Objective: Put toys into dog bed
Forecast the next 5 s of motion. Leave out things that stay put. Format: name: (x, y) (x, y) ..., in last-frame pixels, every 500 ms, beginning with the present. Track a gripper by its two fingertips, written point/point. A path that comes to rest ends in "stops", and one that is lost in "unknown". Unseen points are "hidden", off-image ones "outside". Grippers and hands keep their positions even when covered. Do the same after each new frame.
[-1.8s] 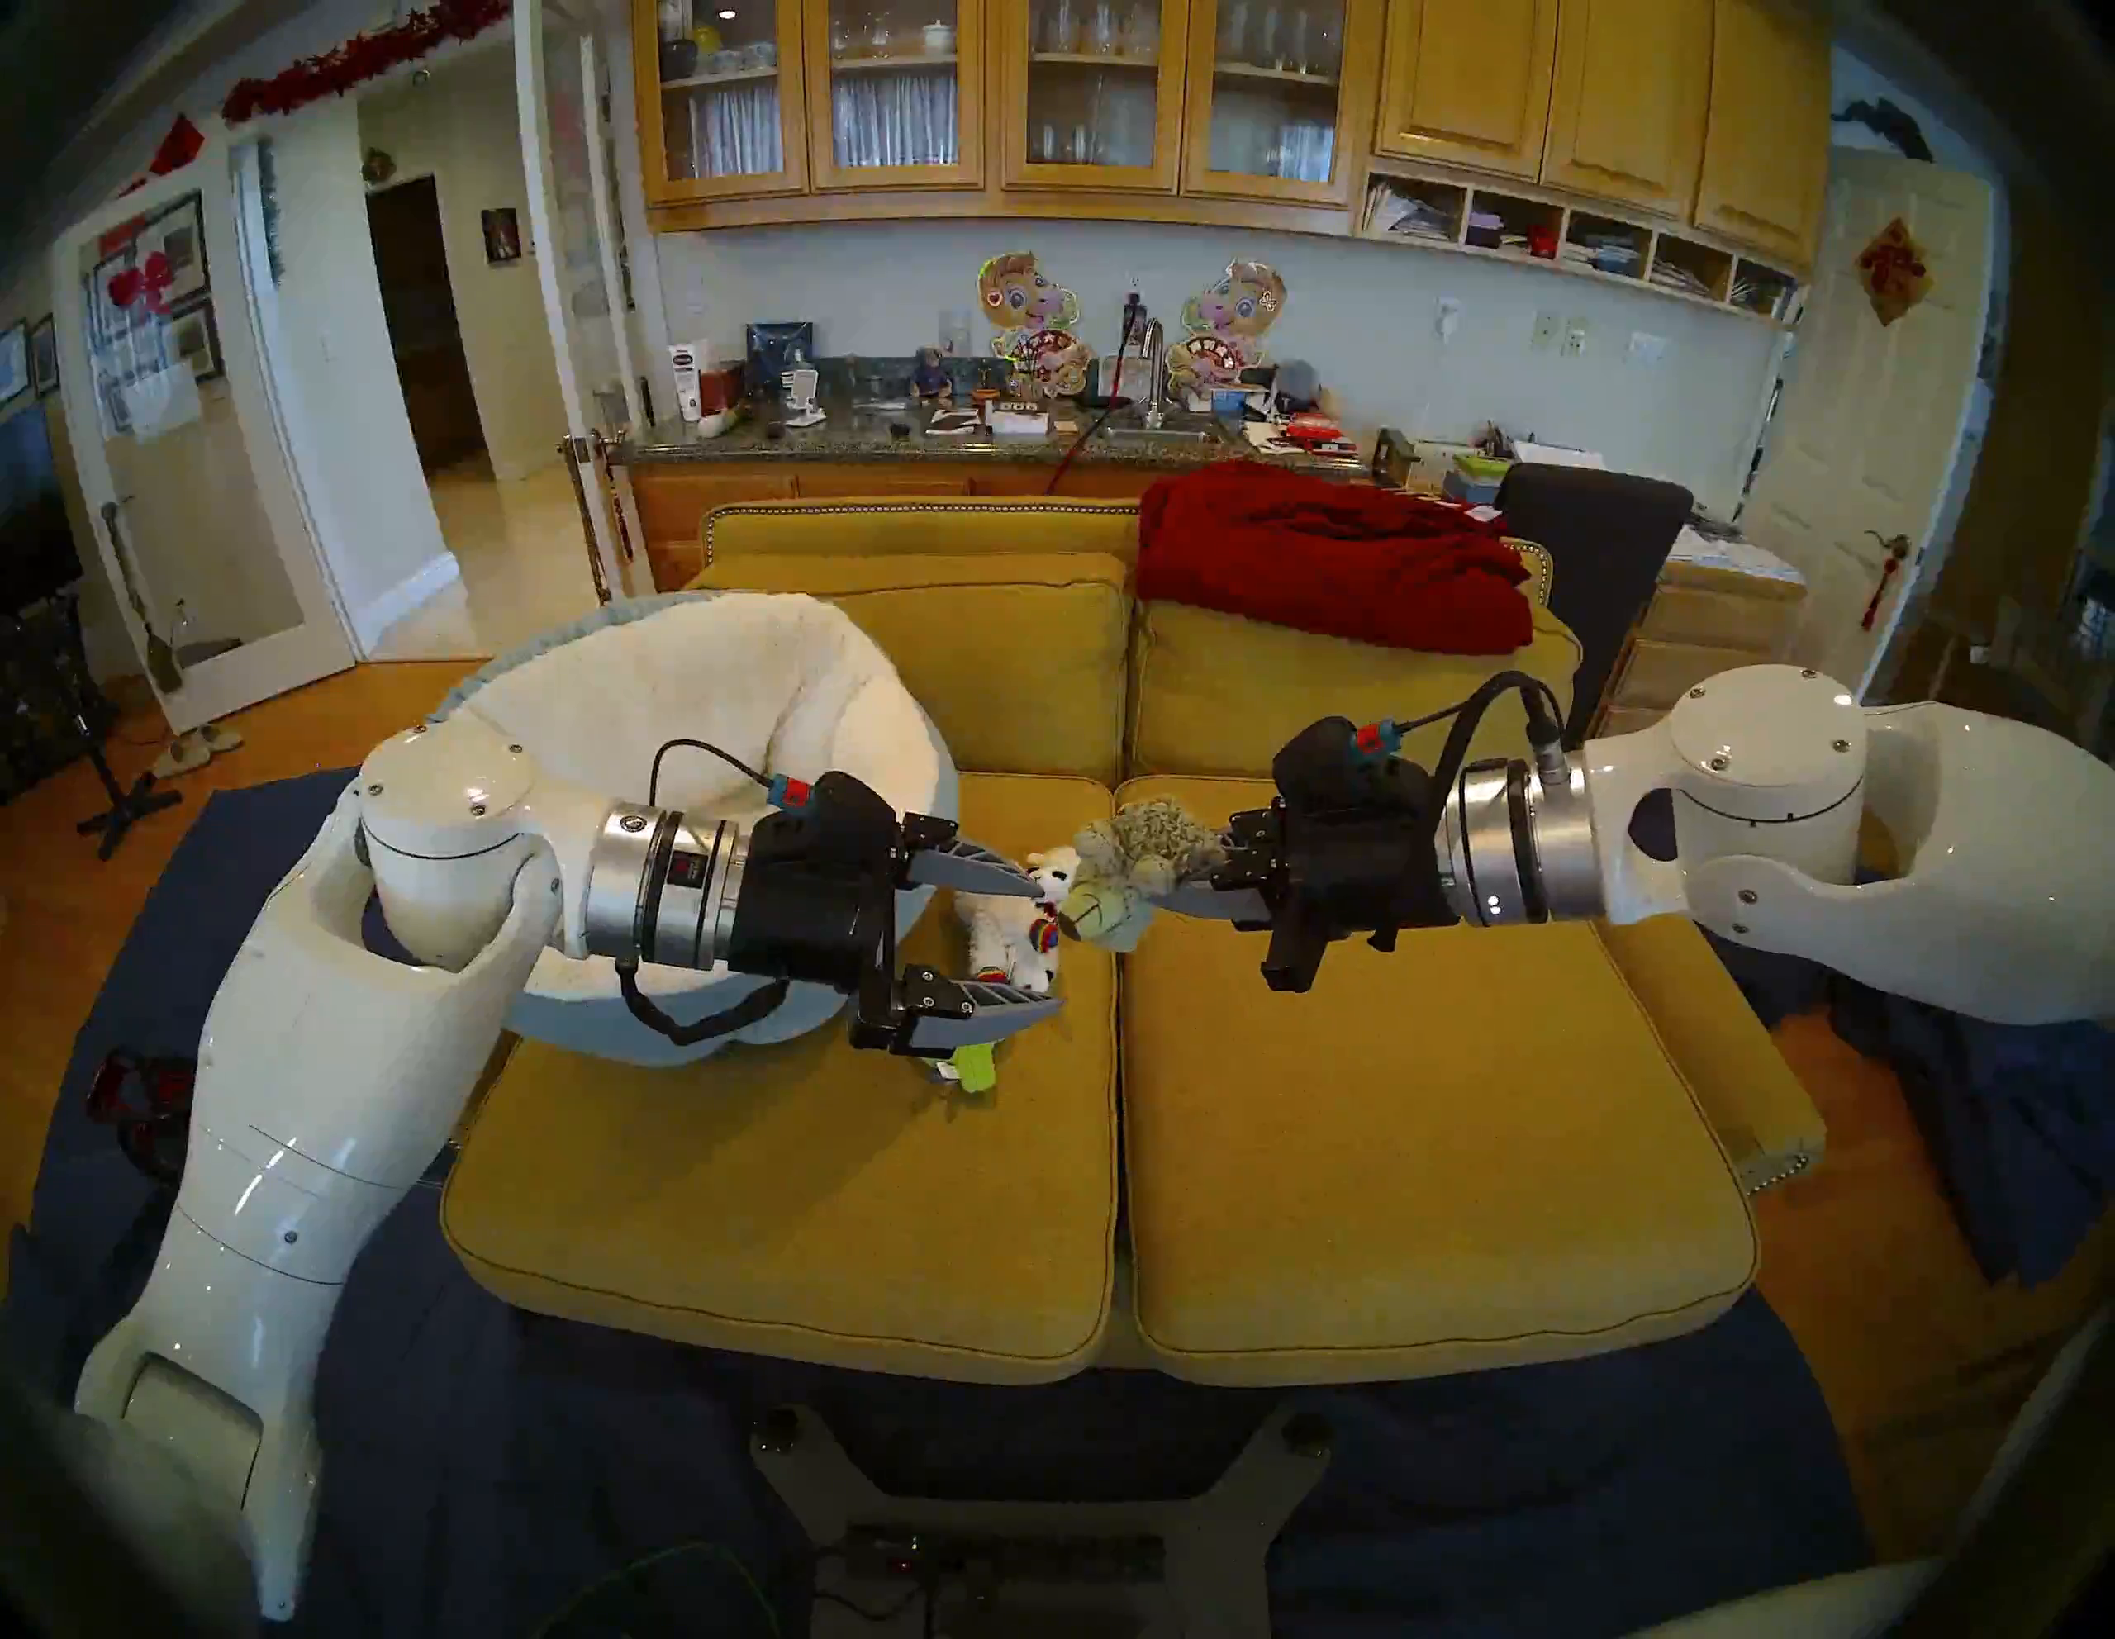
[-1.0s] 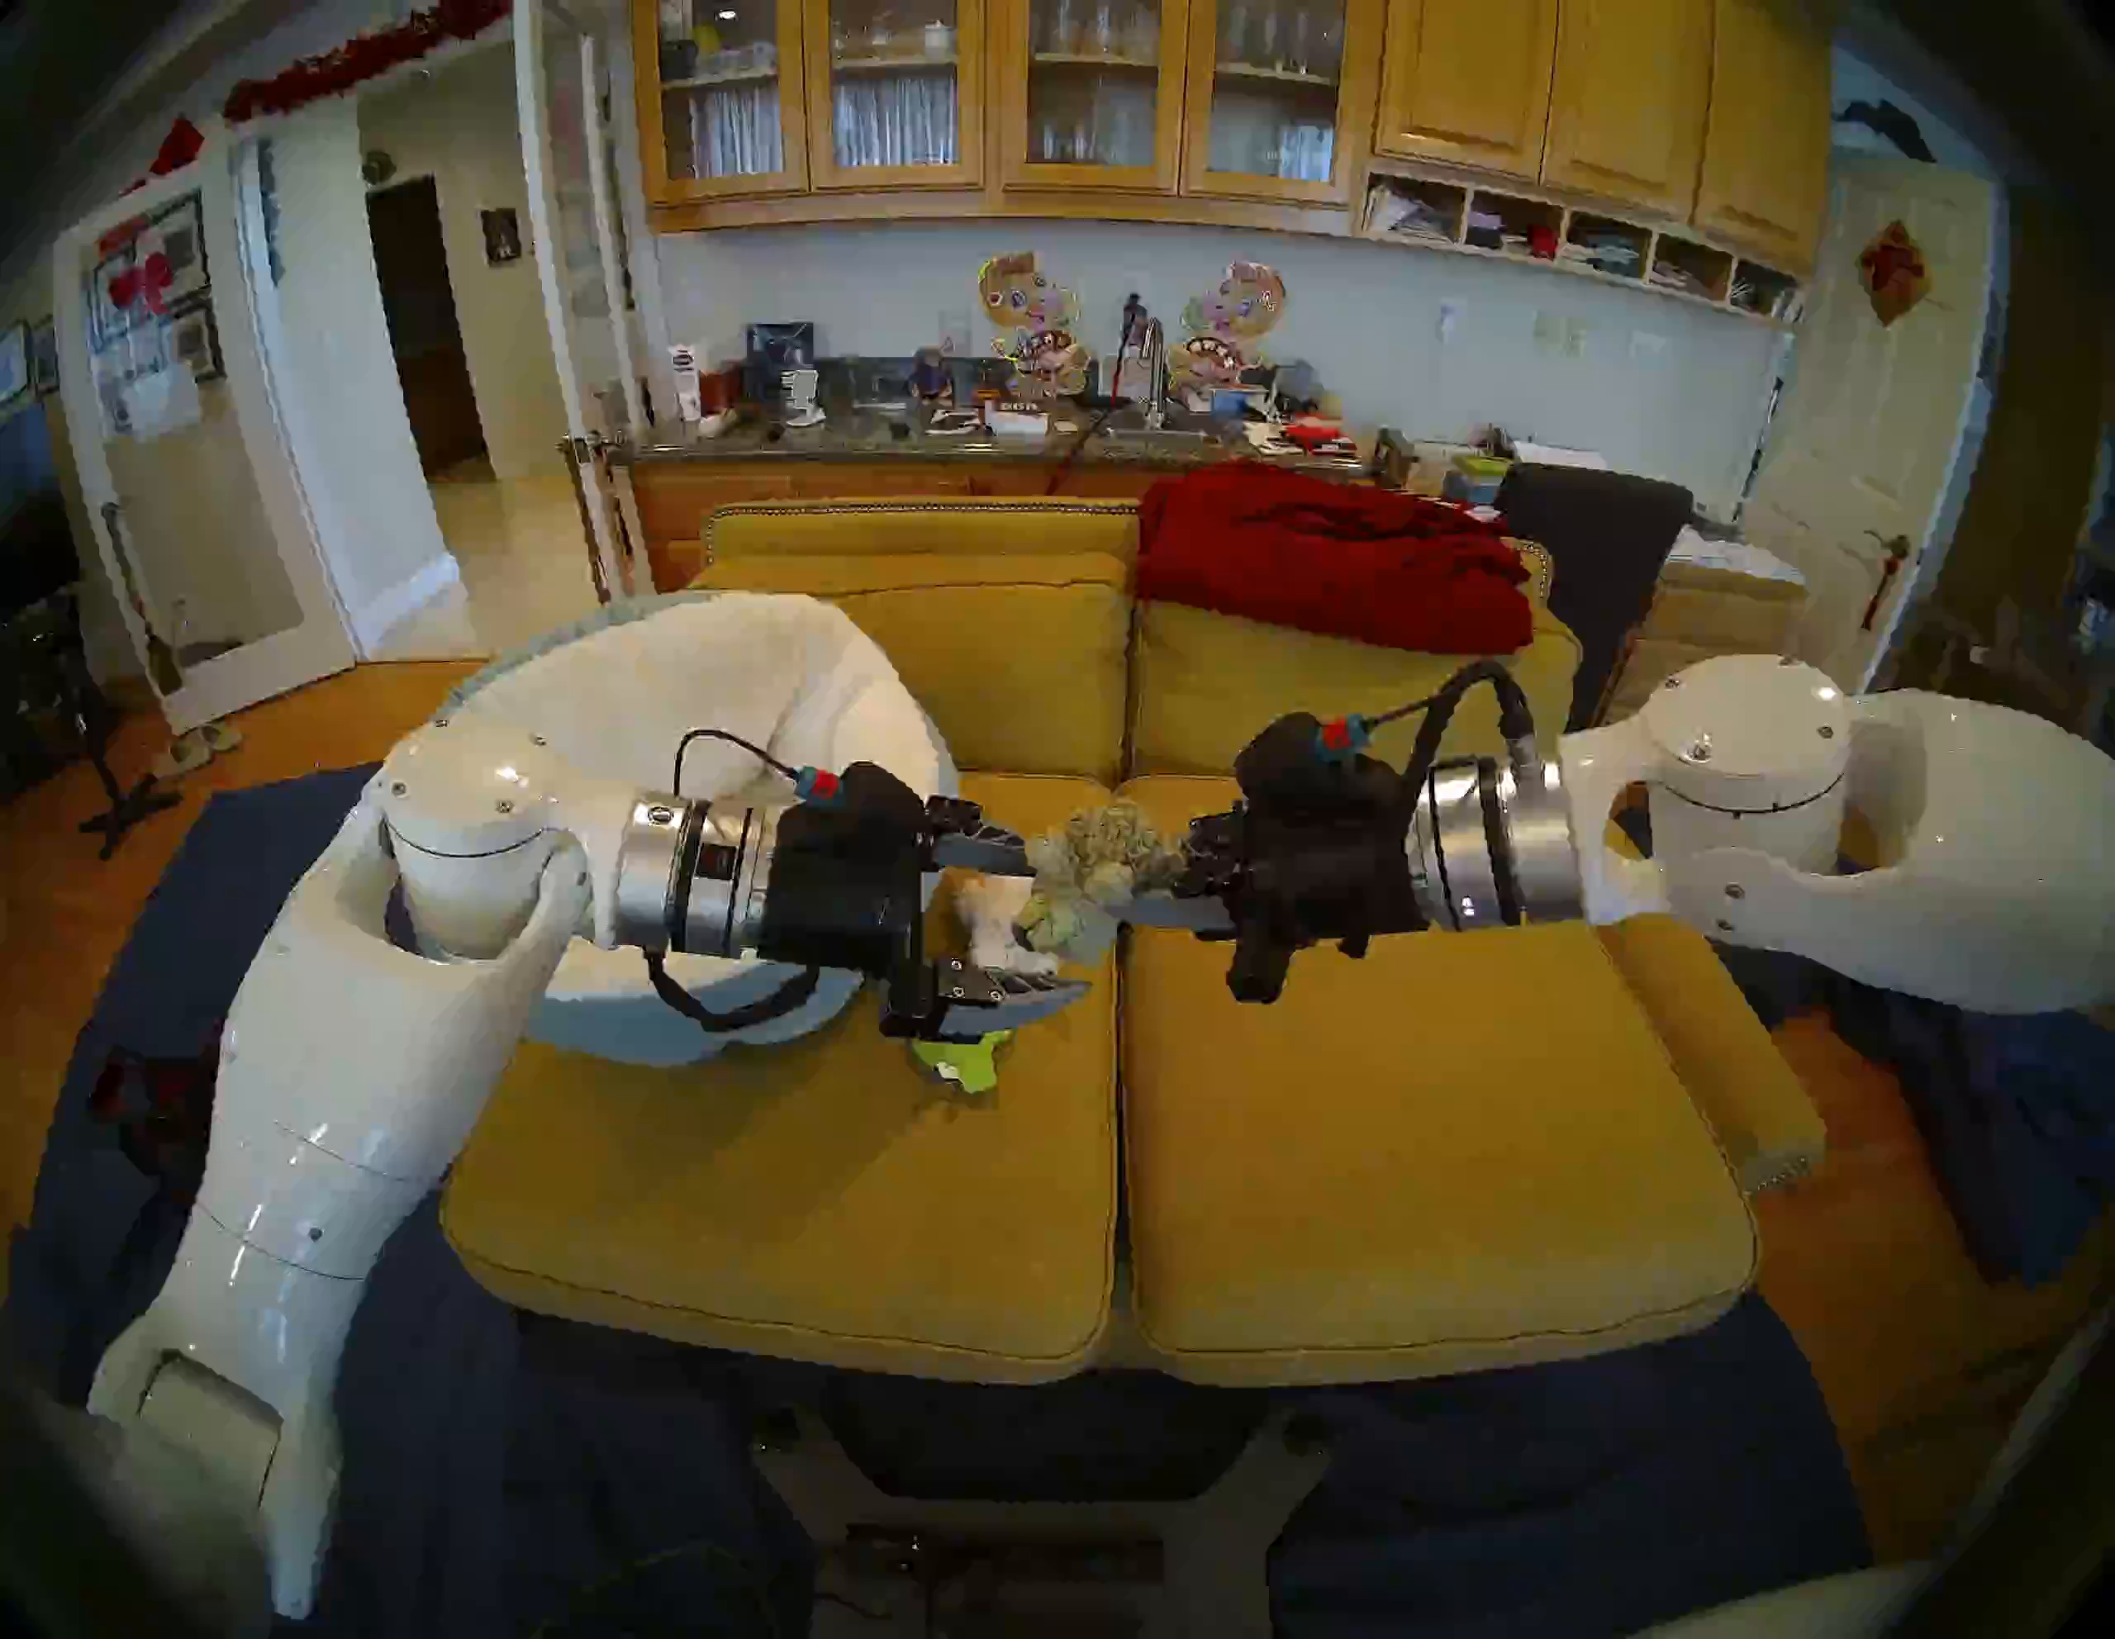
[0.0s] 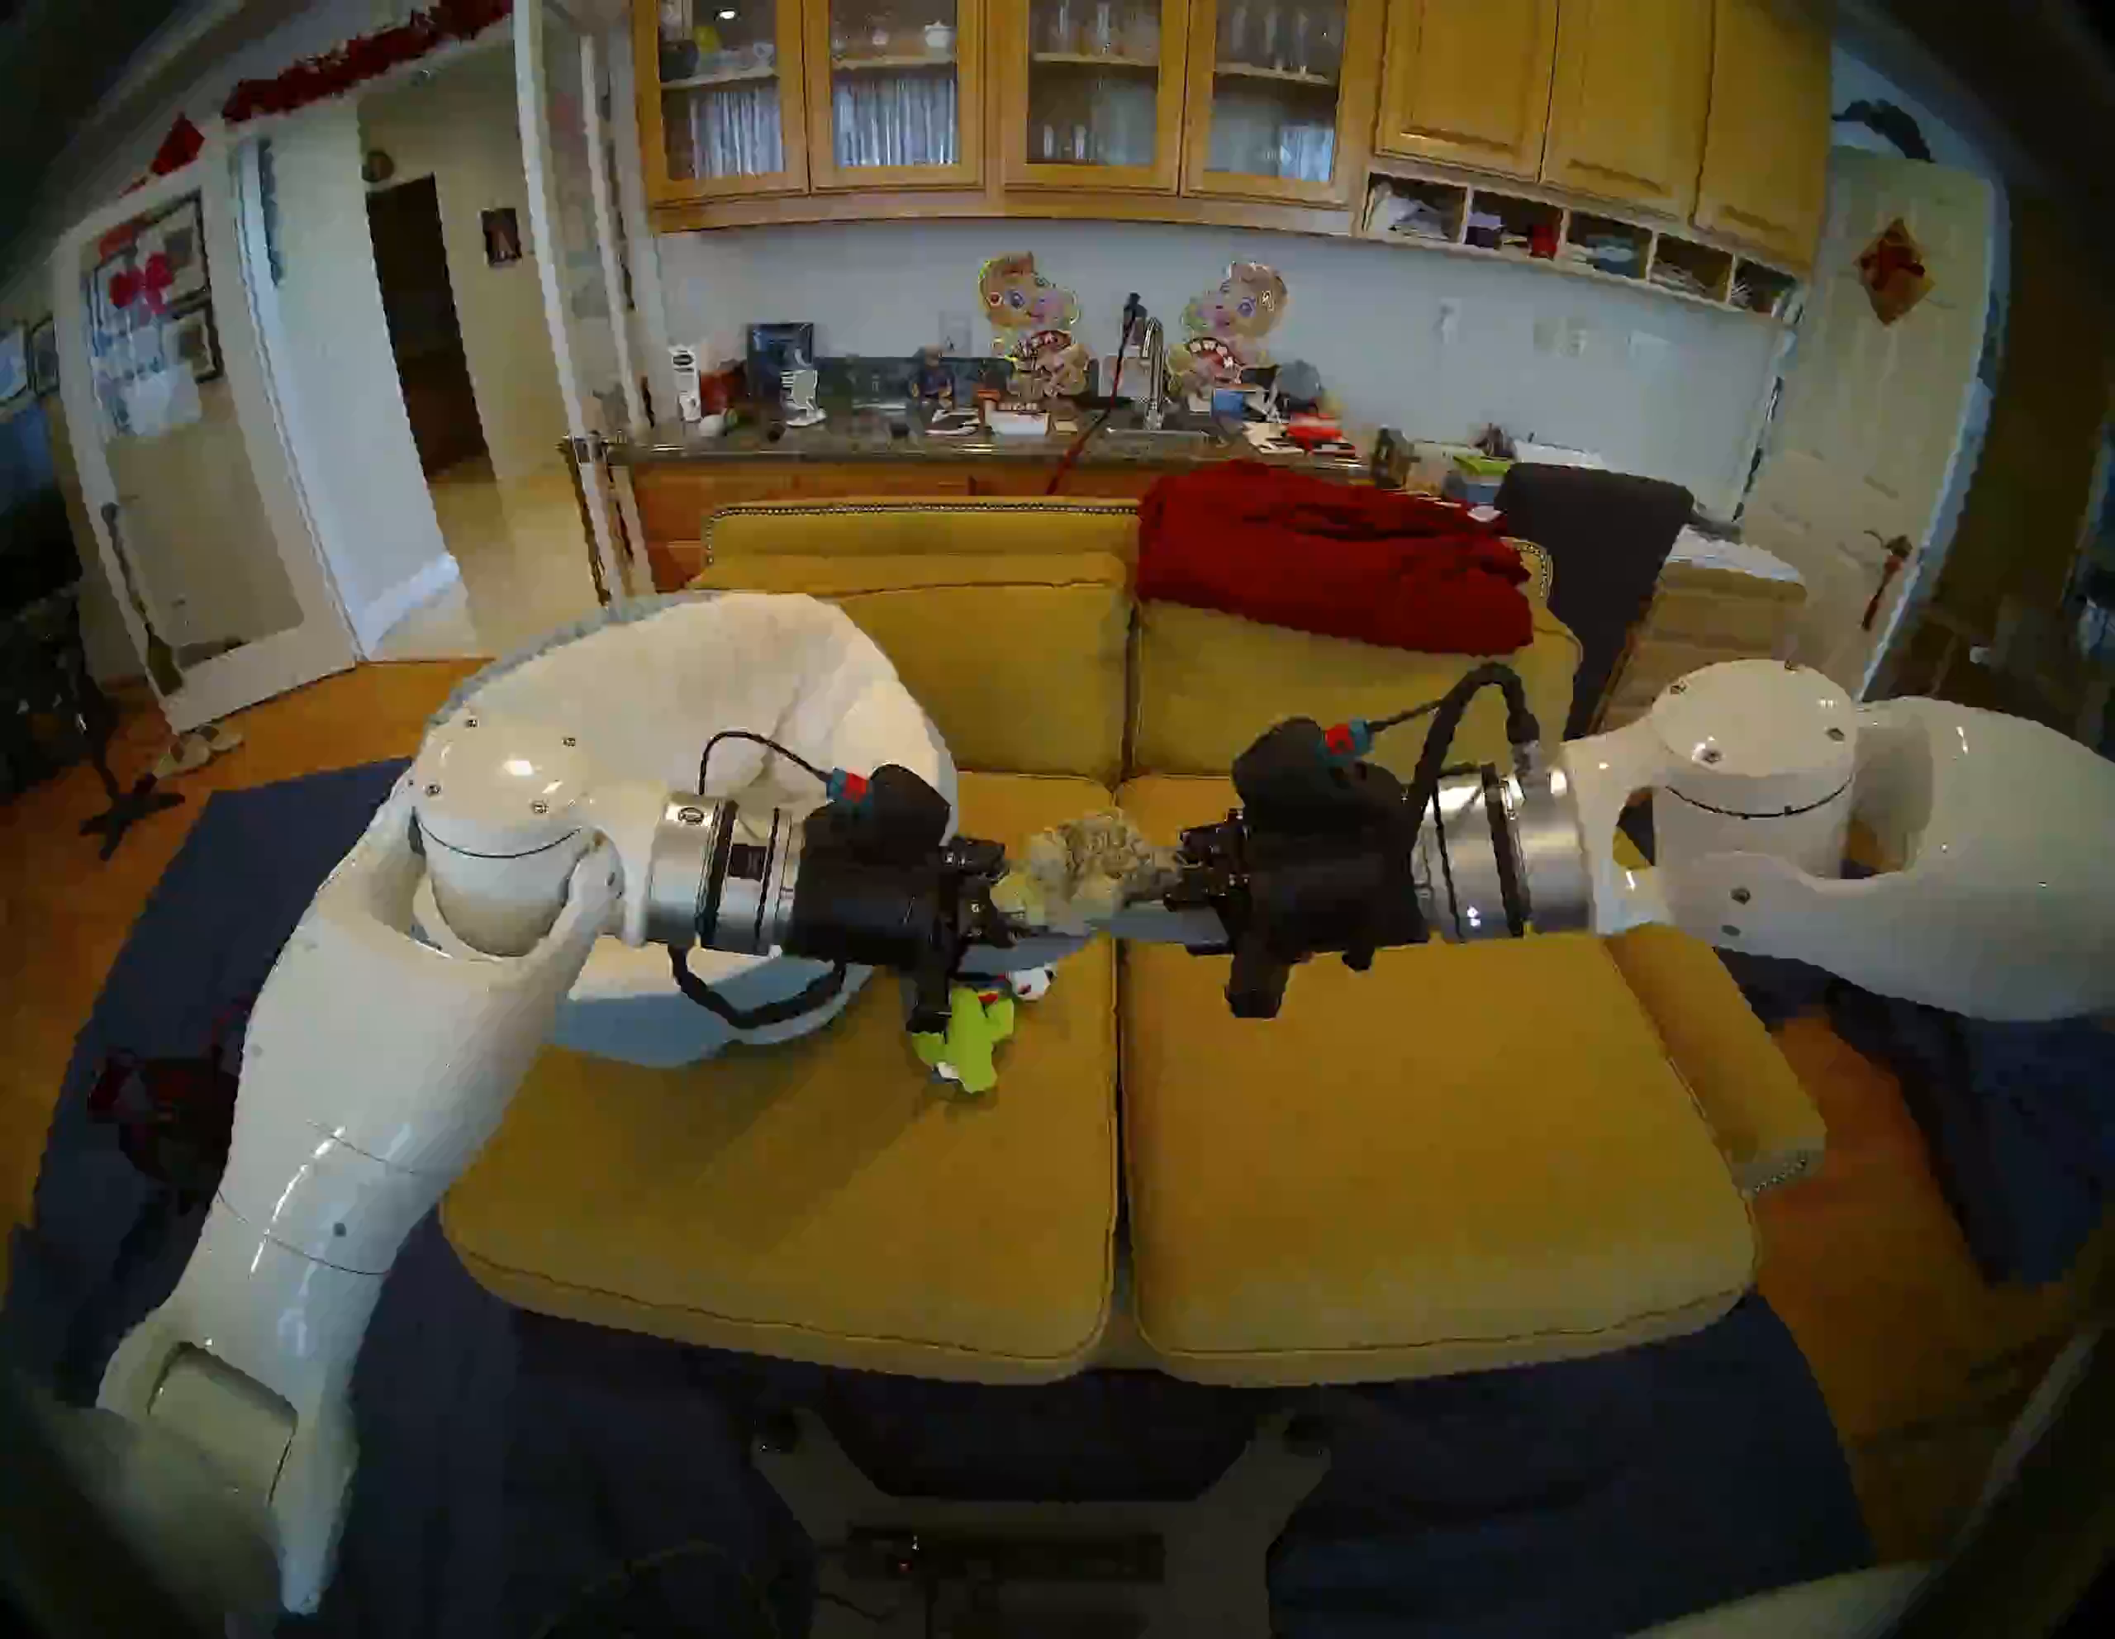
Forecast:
grey-green turtle plush: (1087, 872) (1104, 862) (1084, 856) (1021, 813) (889, 757) (797, 717) (750, 758) (764, 841) (780, 876) stops
robot's left gripper: (1023, 888)/(1030, 934) (1026, 894)/(1029, 908) (1010, 872)/(1013, 885) (936, 845)/(938, 856) (820, 800)/(825, 807) (731, 759)/(737, 765) (681, 794)/(687, 800) (661, 781)/(676, 795) (677, 717)/(724, 772) (761, 705)/(806, 772) (845, 775)/(898, 849)
robot's right gripper: (1161, 891)/(1159, 899) (1170, 879)/(1160, 918) (1188, 869)/(1168, 982) (1256, 867)/(1229, 972) (1271, 885)/(1243, 990) stops

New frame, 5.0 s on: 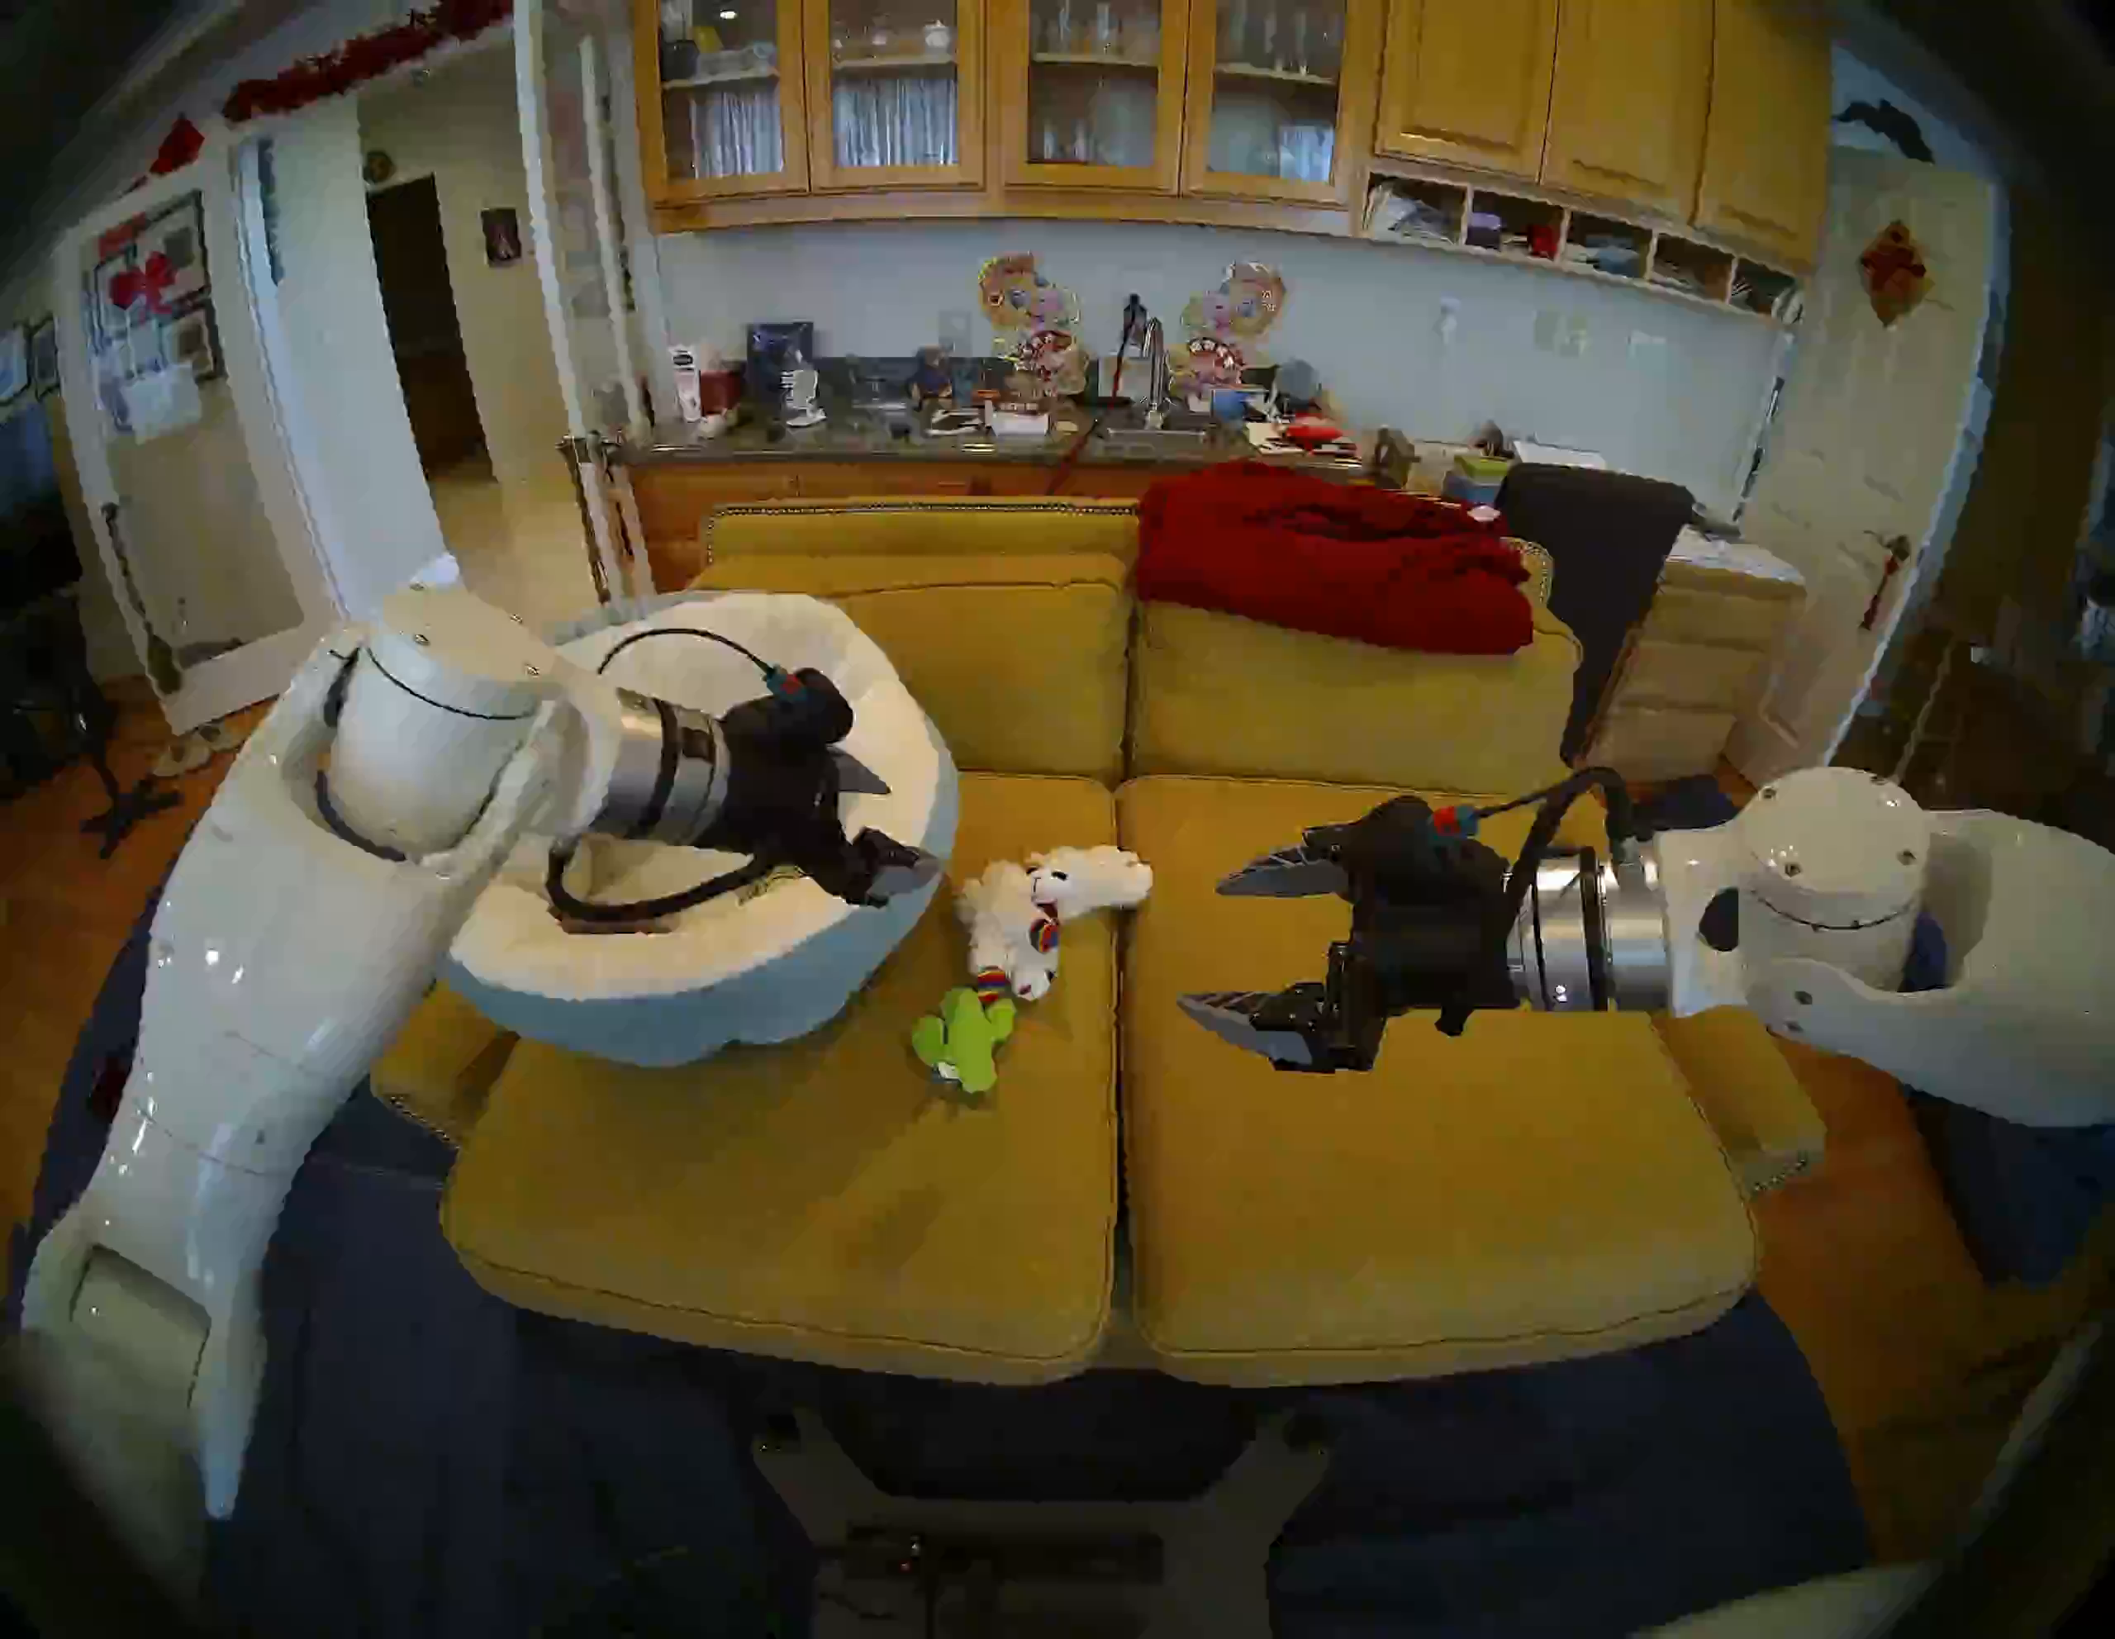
robot's left gripper: (845, 775)/(898, 849) (891, 833)/(950, 903) (921, 858)/(979, 930) (899, 922)/(955, 994) (911, 951)/(967, 1025) (911, 965)/(969, 1034) (948, 966)/(1006, 1038) (959, 953)/(1018, 1025) (972, 960)/(1030, 1034) (969, 965)/(1025, 1041) (988, 969)/(1046, 1045)

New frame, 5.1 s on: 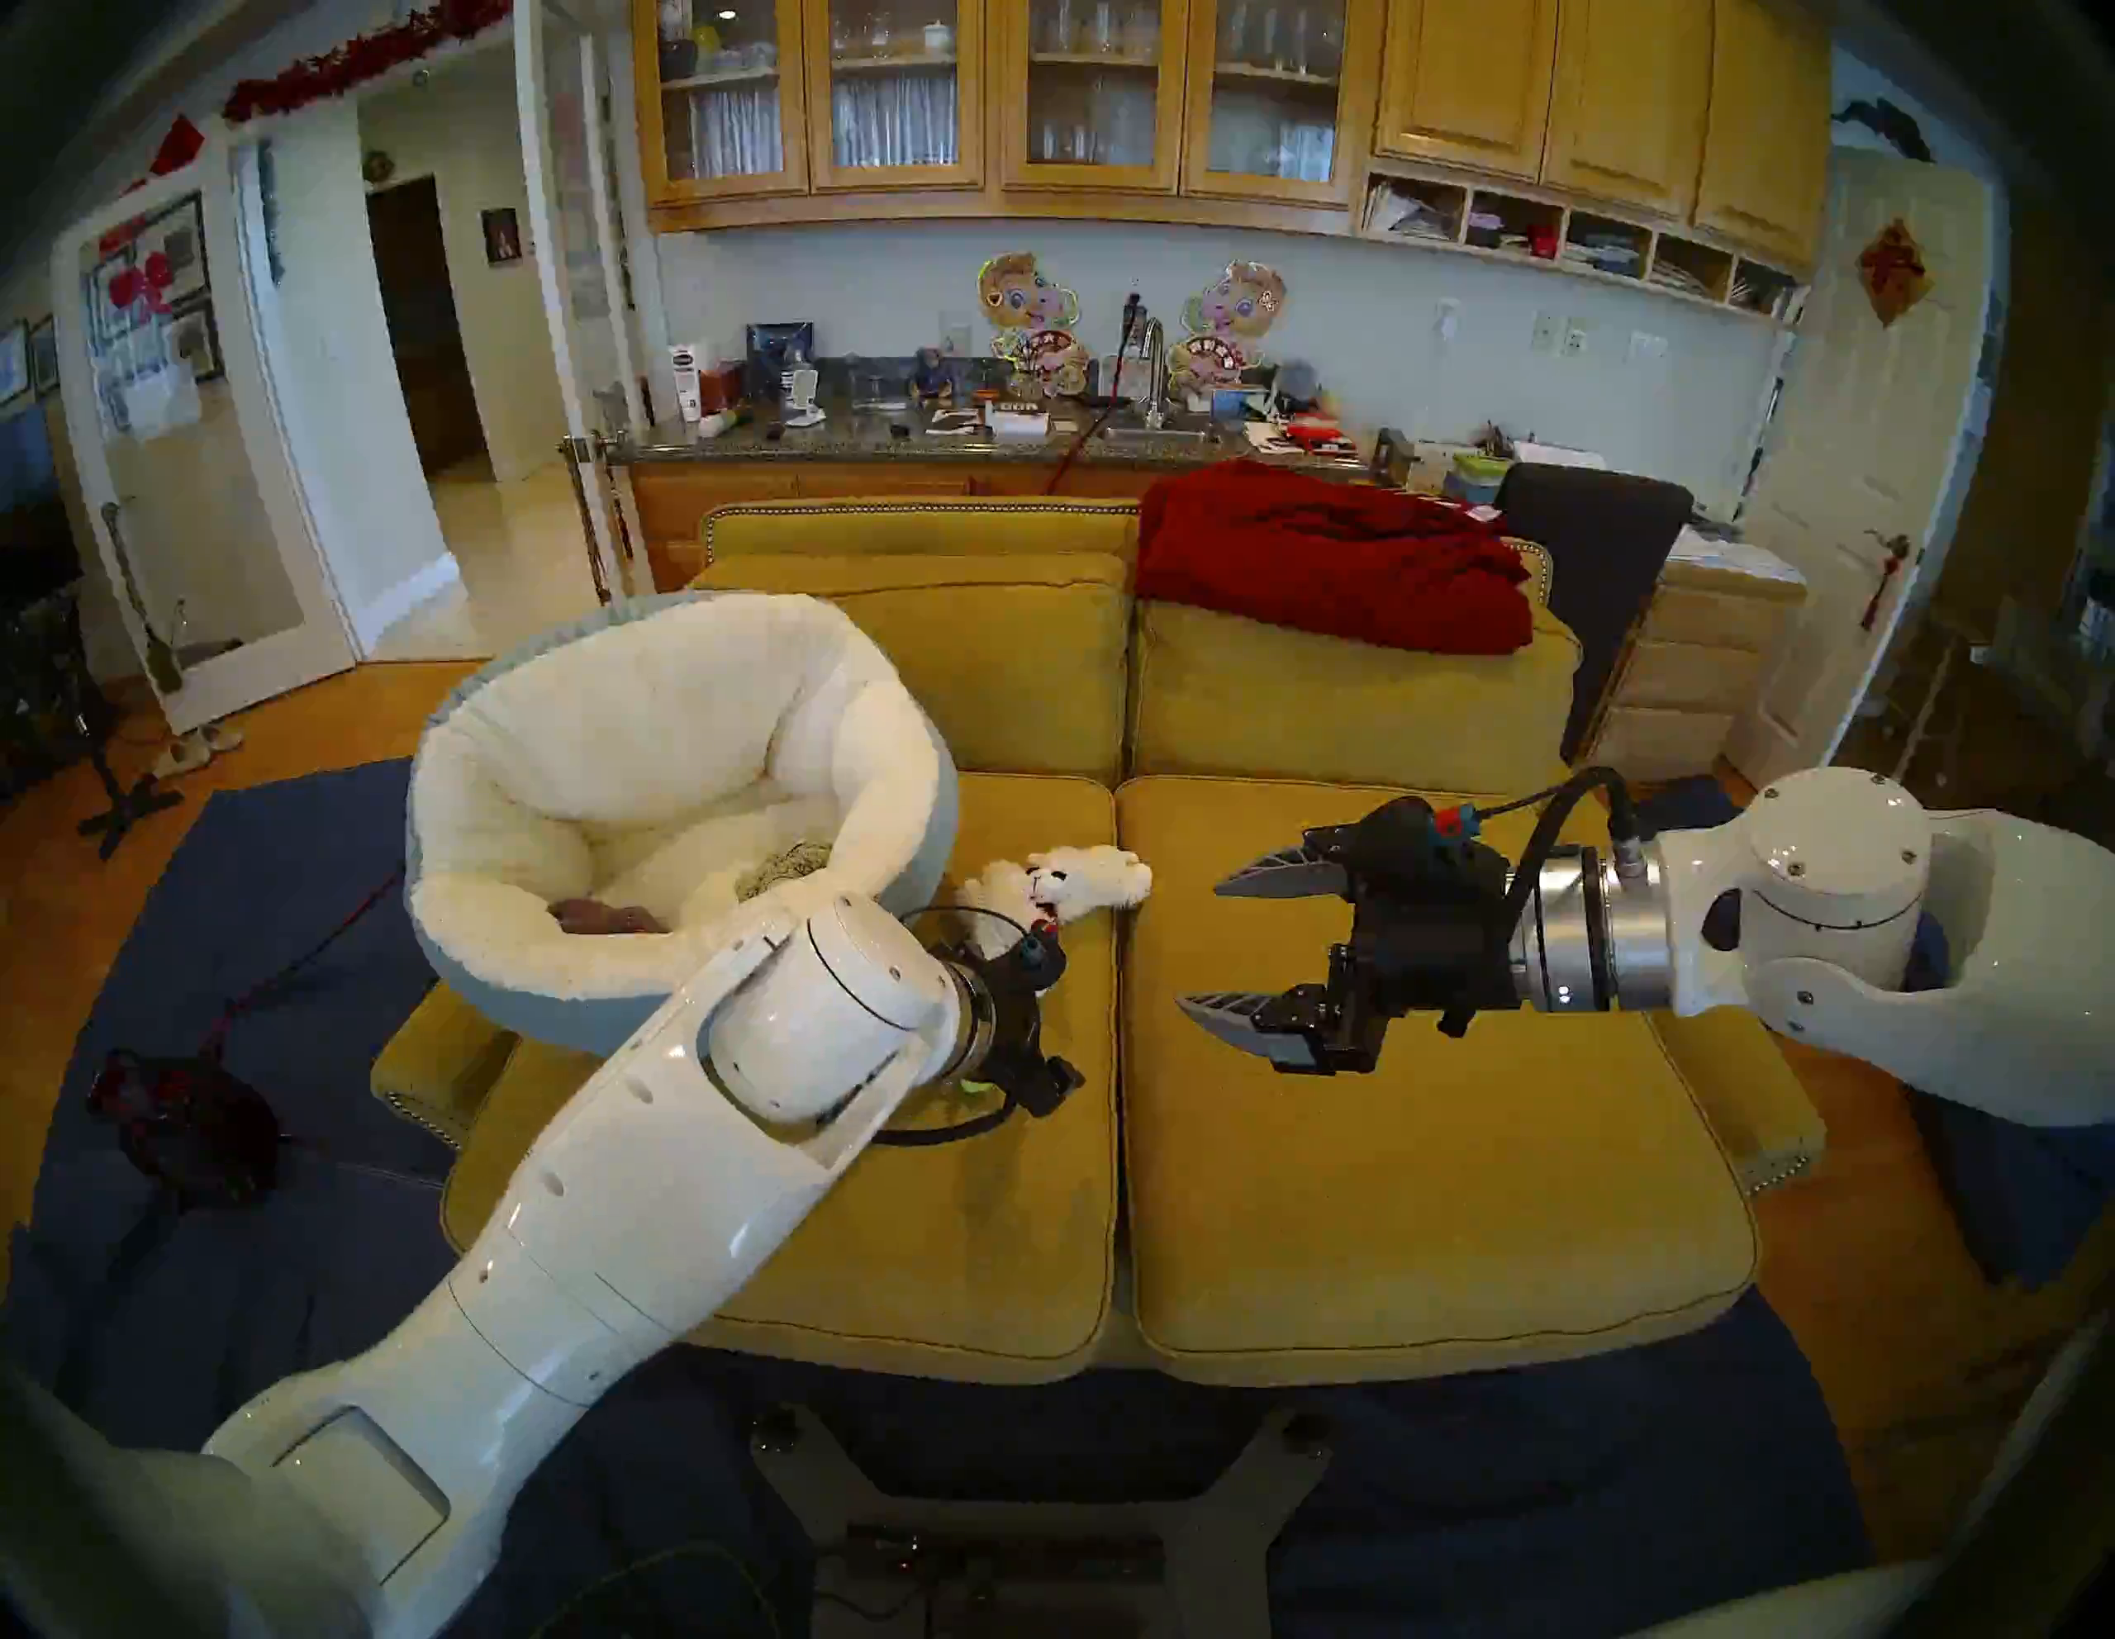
bright green cactus plush: (962, 1038) (964, 1036) (967, 1035) (973, 1016) (986, 970) (999, 924) (935, 863) (820, 793) (738, 778) (744, 862) (744, 862)
robot's left gripper: (992, 981)/(1051, 1058) (971, 997)/(1036, 1066) (929, 989)/(998, 1049) (931, 1024)/(999, 1081) (972, 1027)/(983, 1035) (987, 973)/(998, 982) (887, 828)/(898, 836) (759, 753)/(771, 760) (692, 774)/(703, 779) (645, 758)/(715, 787) (674, 708)/(755, 750)

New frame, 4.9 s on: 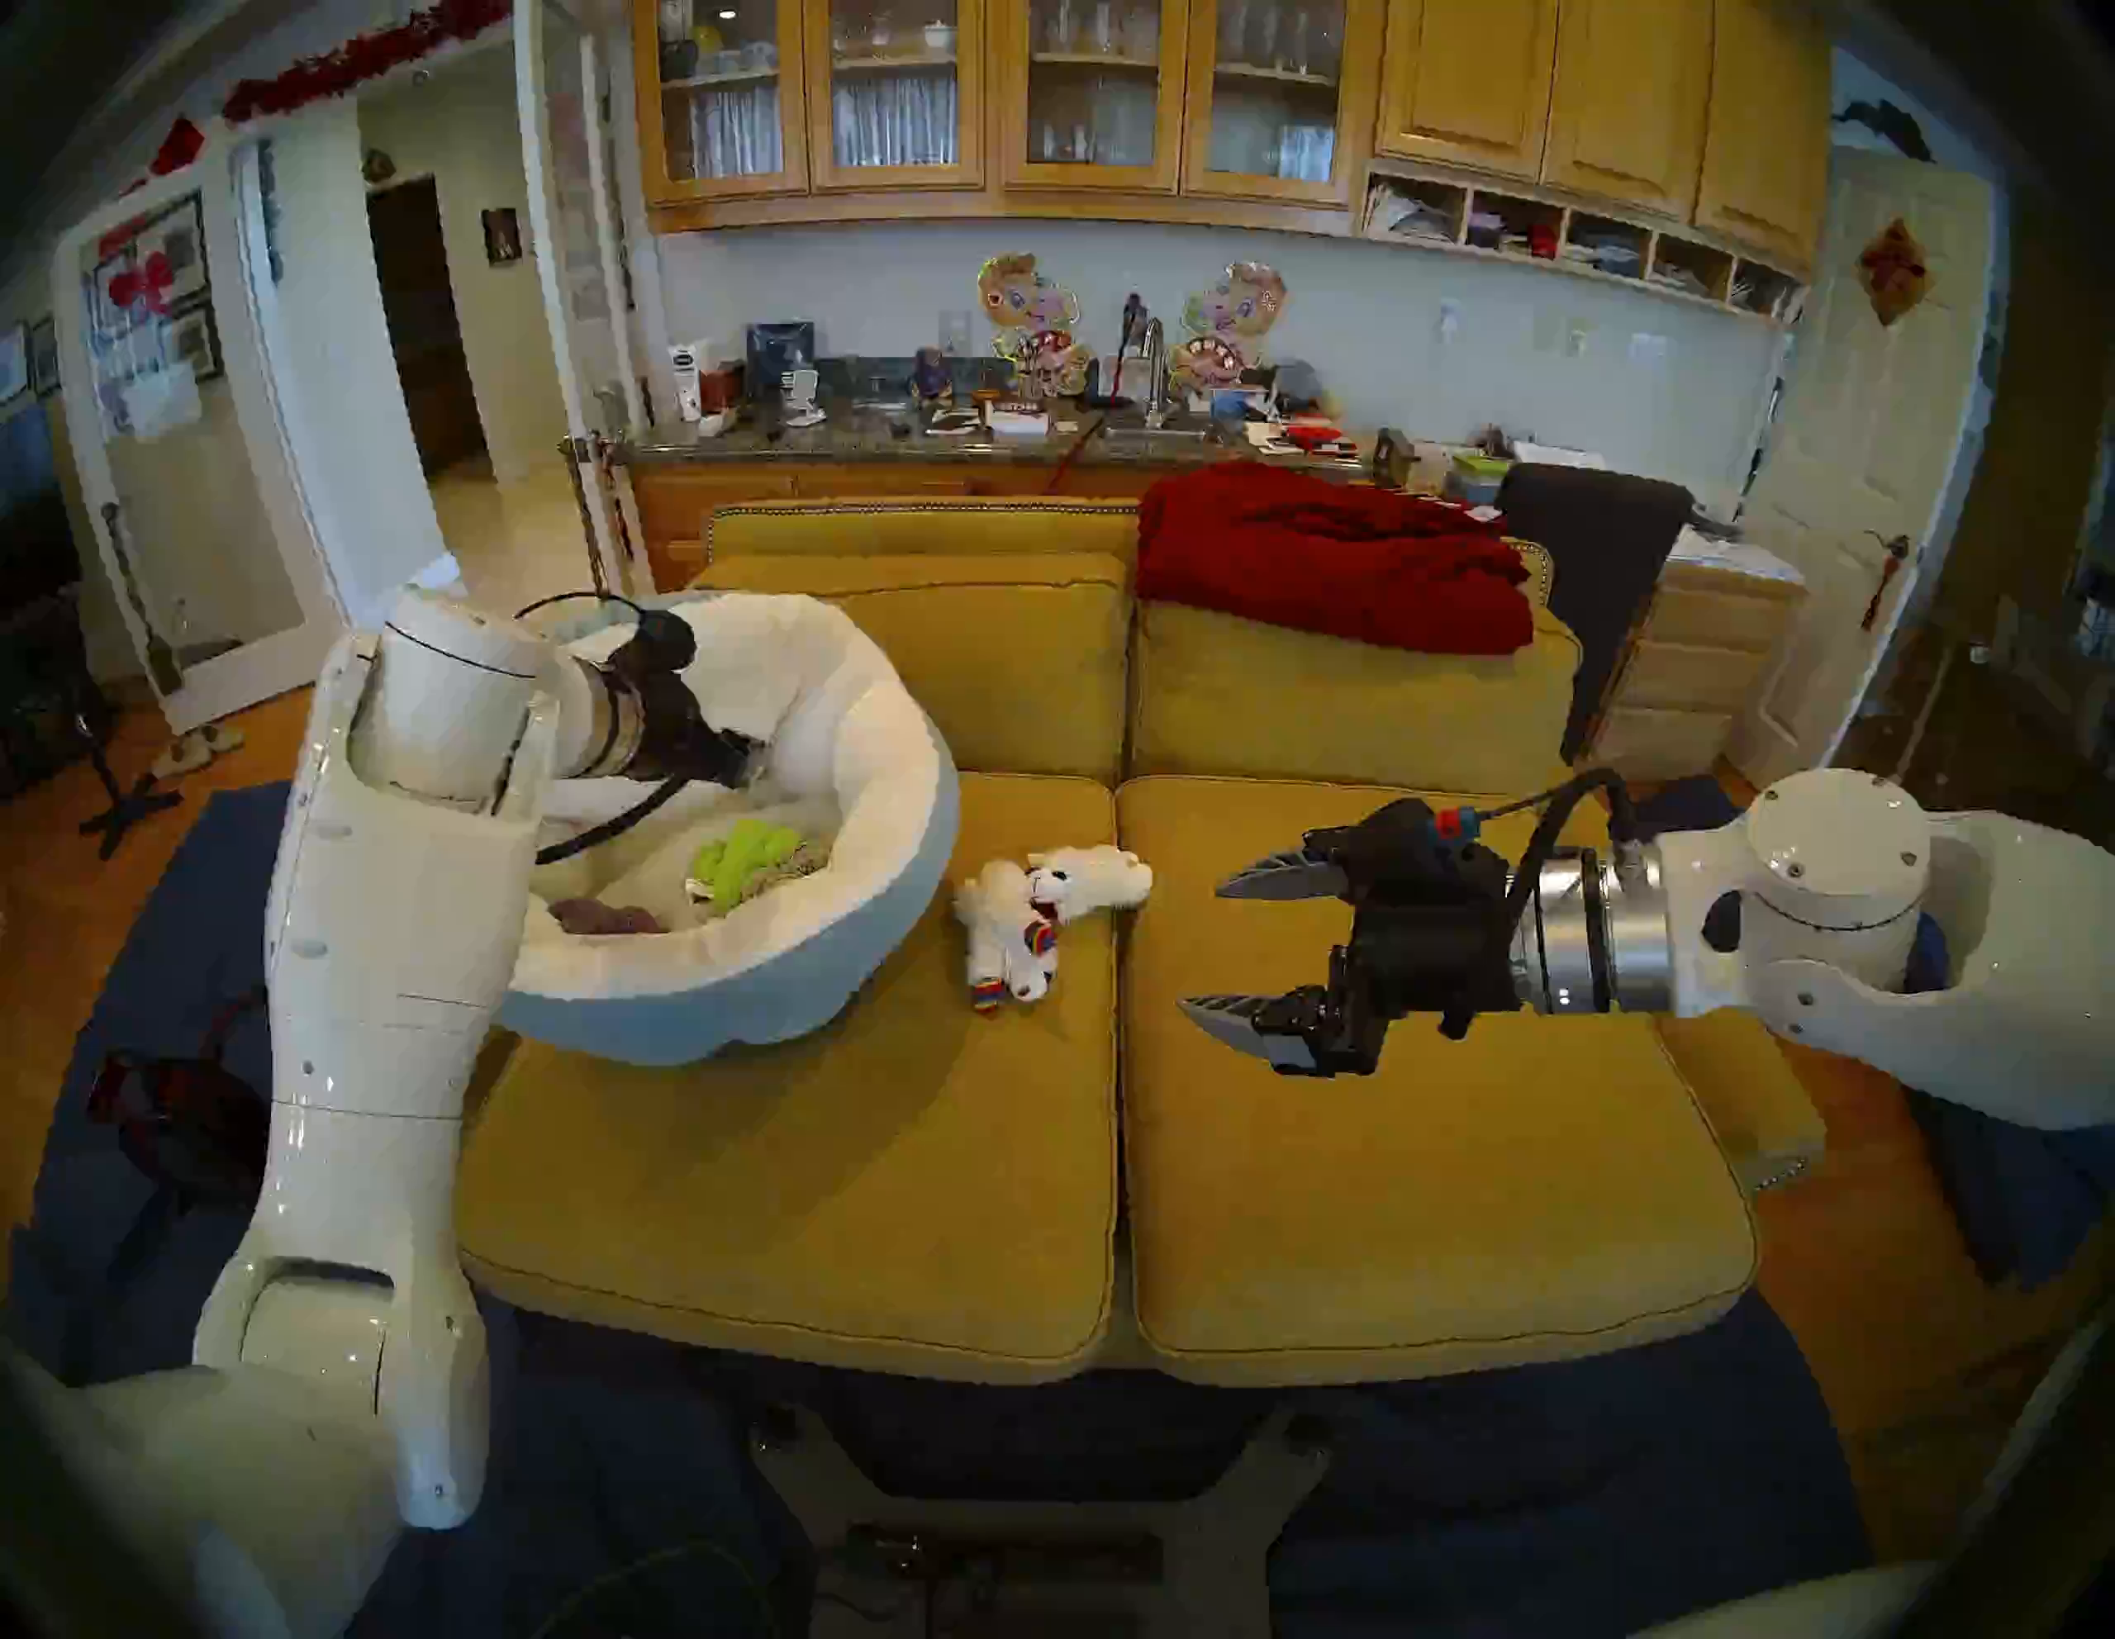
robot's left gripper: (649, 707)/(730, 746) (814, 762)/(888, 817) (931, 784)/(1005, 854) (975, 866)/(1044, 935) (949, 891)/(1015, 948) (951, 885)/(1017, 938) (982, 843)/(1051, 899) (995, 862)/(1065, 917) (985, 889)/(1055, 938) (973, 885)/(1043, 929) (974, 911)/(1043, 954)

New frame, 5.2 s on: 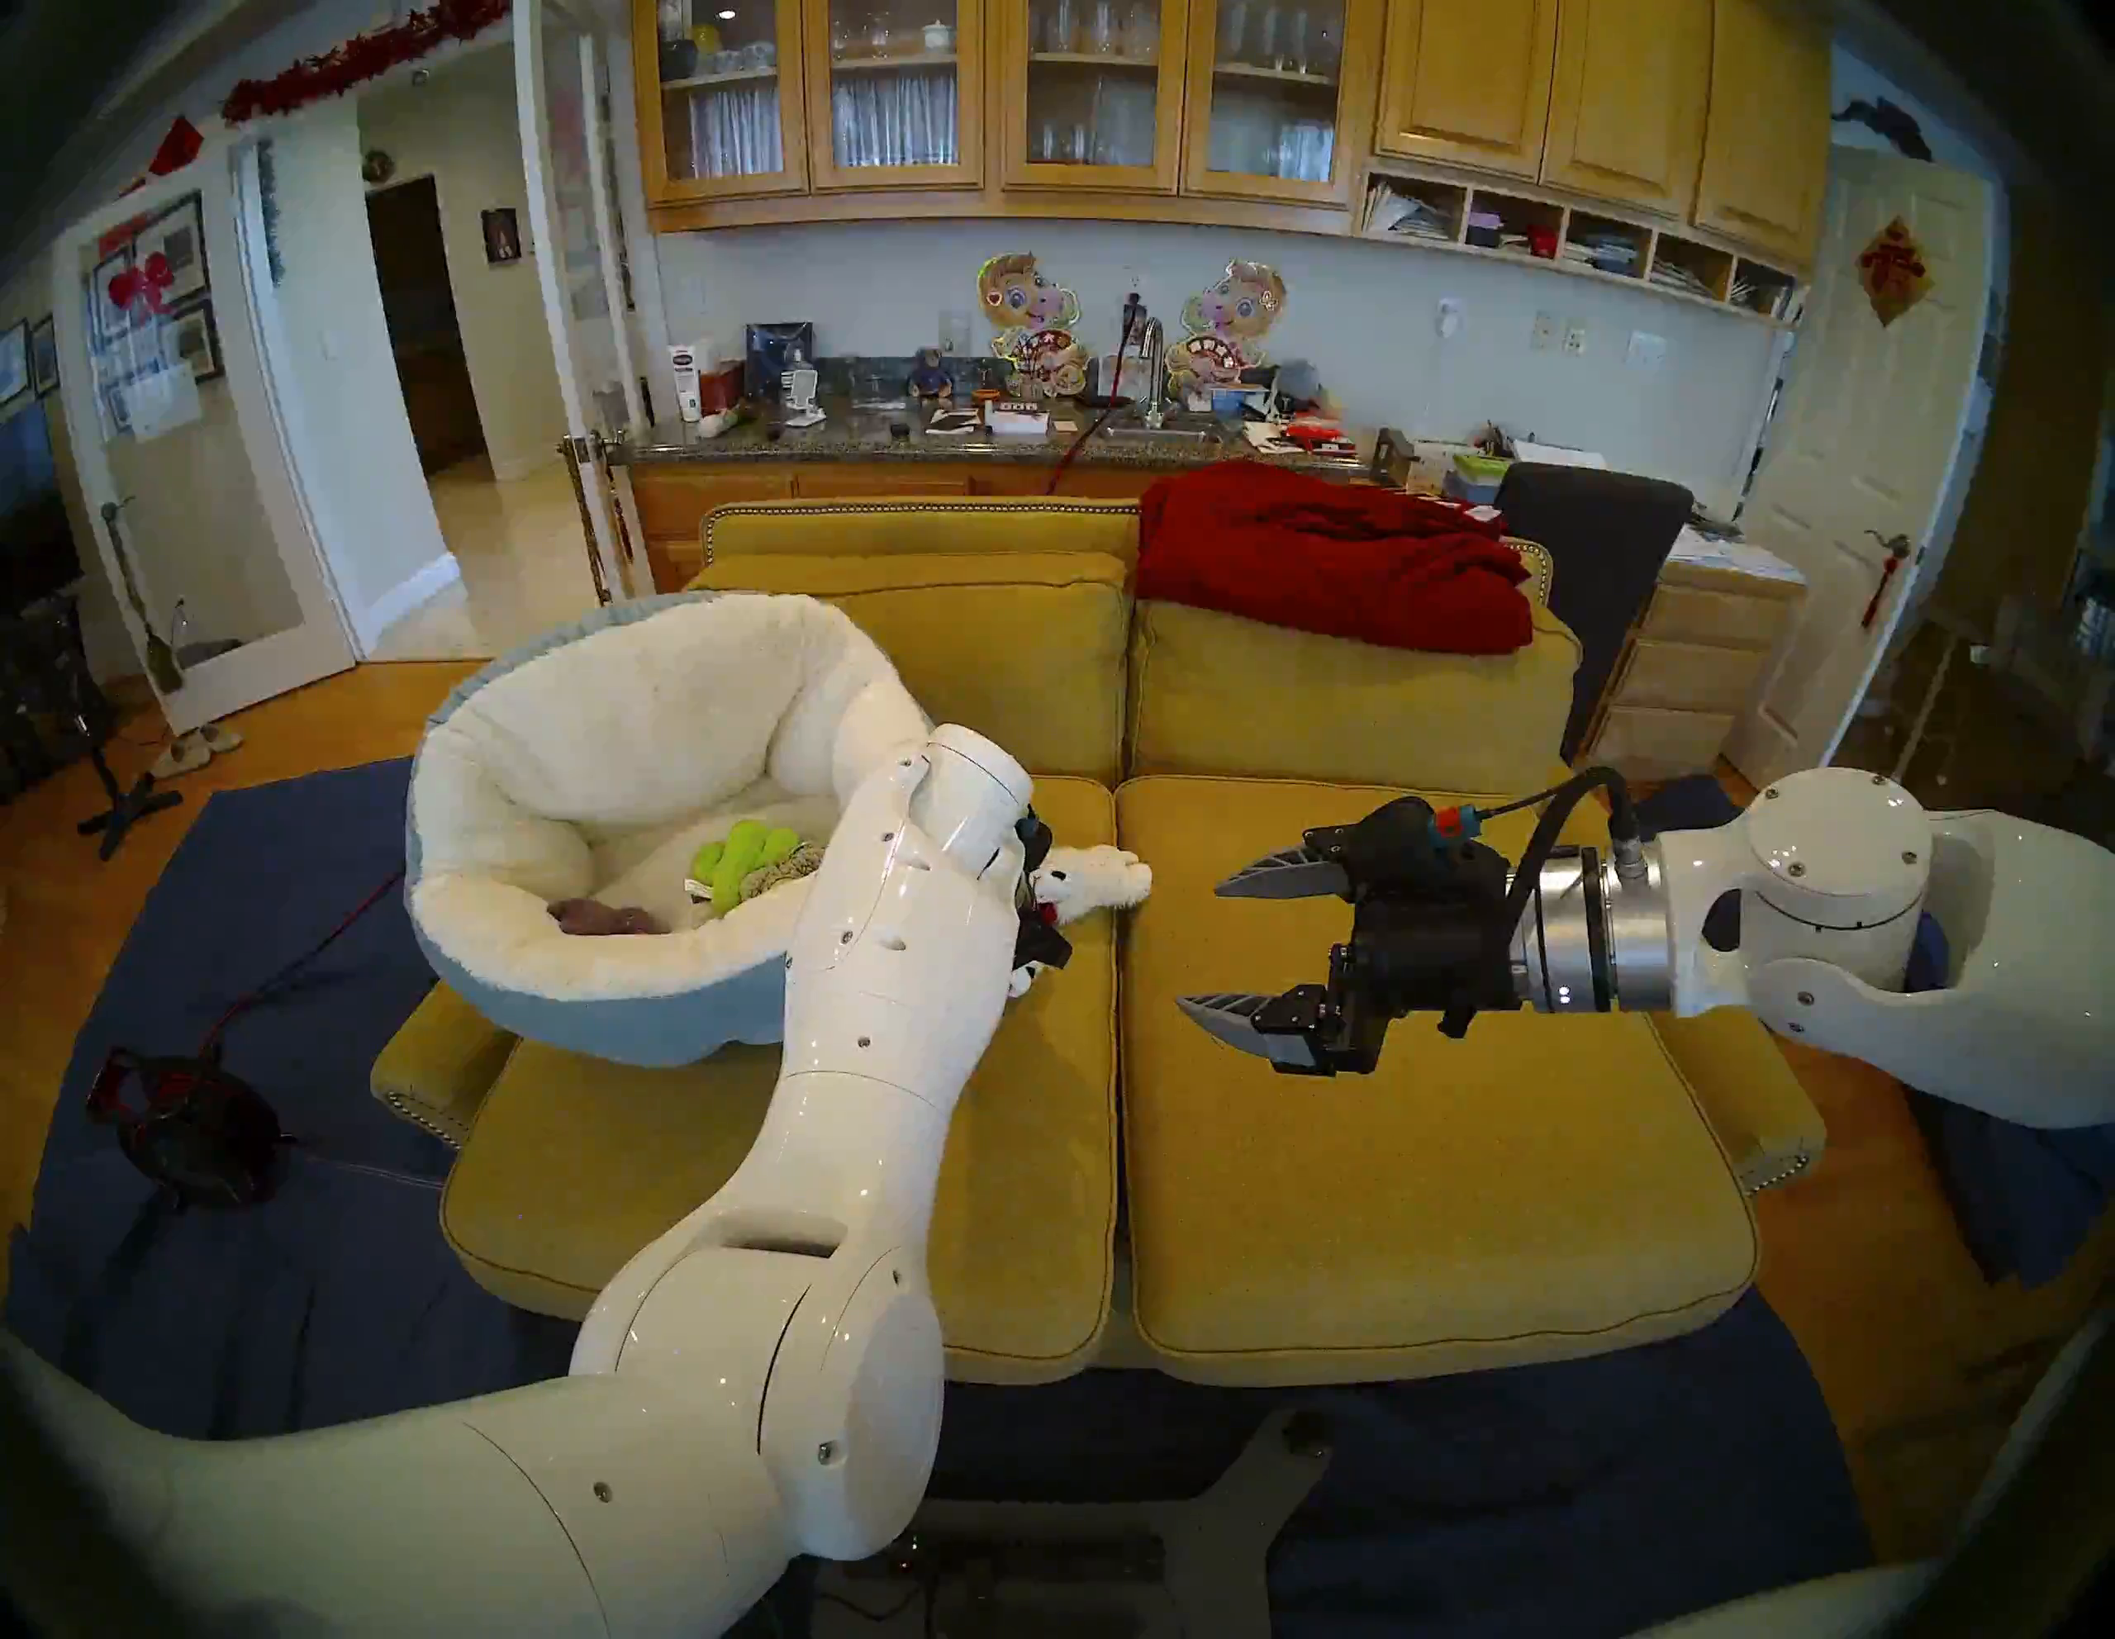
white plush with striped hat: (1005, 932) (1010, 861) (1015, 790) (938, 689) (849, 588) (704, 624) (716, 744) (721, 831) stops
robot's left gripper: (1001, 928)/(1011, 934) (1007, 882)/(1009, 884) (1013, 812)/(1015, 813) (971, 723)/(975, 724) (850, 626)/(854, 627) (695, 656)/(699, 657) (700, 757)/(704, 758) (666, 845)/(670, 847) (613, 824)/(707, 867) (655, 808)/(747, 862) (702, 852)/(782, 921)

